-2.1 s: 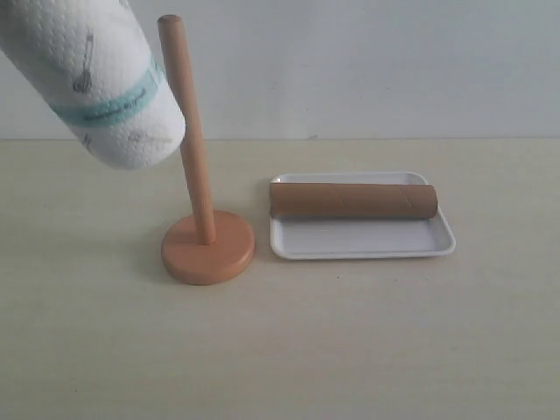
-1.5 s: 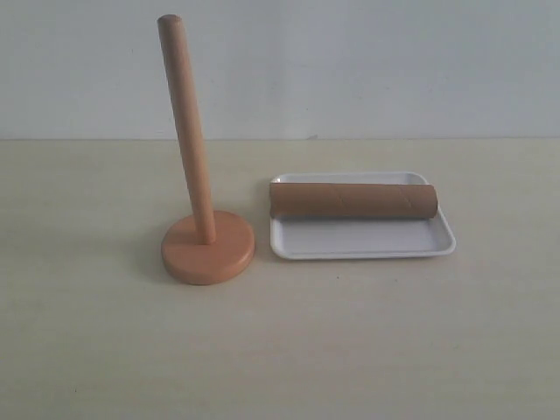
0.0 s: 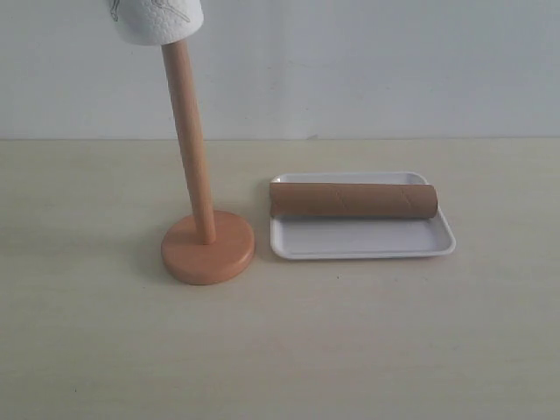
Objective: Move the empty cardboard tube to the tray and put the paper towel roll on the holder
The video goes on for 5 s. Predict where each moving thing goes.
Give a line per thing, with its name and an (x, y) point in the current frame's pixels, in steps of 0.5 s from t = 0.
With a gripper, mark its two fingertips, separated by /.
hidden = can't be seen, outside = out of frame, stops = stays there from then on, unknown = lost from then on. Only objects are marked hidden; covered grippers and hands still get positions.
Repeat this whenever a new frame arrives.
white printed paper towel roll: (157, 18) (155, 36) (164, 64) (188, 106) (189, 120) (190, 131) (189, 134) (188, 141) (187, 148) (187, 154) (186, 159)
robot's left gripper: outside outside outside (190, 67)/(218, 78) (190, 79)/(220, 95) (183, 86)/(216, 100) (184, 90)/(217, 102) (184, 95)/(216, 109) (180, 90)/(220, 105) (176, 88)/(215, 109) (149, 55)/(193, 81)

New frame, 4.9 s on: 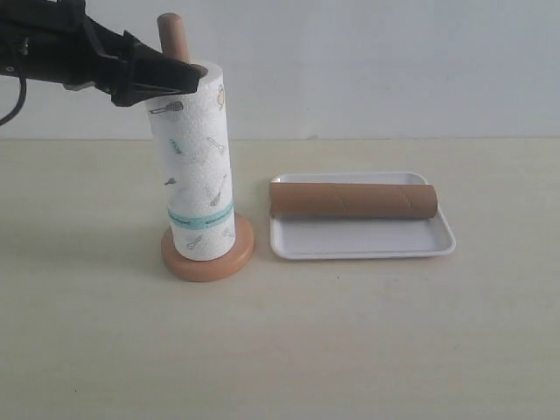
robot's left gripper: (156, 57)/(198, 81) (98, 48)/(150, 81) (111, 113)/(136, 138) (122, 149)/(131, 162) (80, 217)/(77, 221) (41, 274)/(37, 281) outside stops

